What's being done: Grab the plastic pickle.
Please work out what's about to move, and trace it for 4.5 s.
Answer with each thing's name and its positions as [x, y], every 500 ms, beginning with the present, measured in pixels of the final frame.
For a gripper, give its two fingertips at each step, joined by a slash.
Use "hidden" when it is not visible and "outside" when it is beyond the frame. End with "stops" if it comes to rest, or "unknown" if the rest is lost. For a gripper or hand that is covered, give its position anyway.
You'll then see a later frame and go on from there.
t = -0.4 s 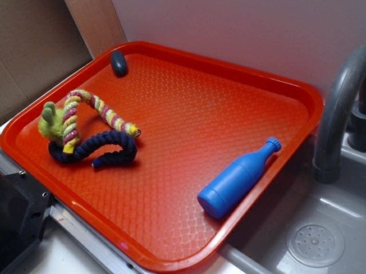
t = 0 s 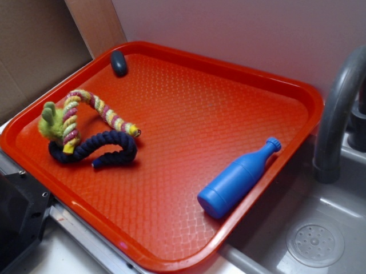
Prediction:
robot's right gripper: outside [41, 29]/[76, 24] [88, 52]/[121, 39] [88, 52]/[121, 38] [110, 60]/[141, 50] [101, 67]/[132, 56] [101, 69]/[132, 60] [113, 66]/[144, 58] [121, 62]/[143, 56] [122, 64]/[142, 59]

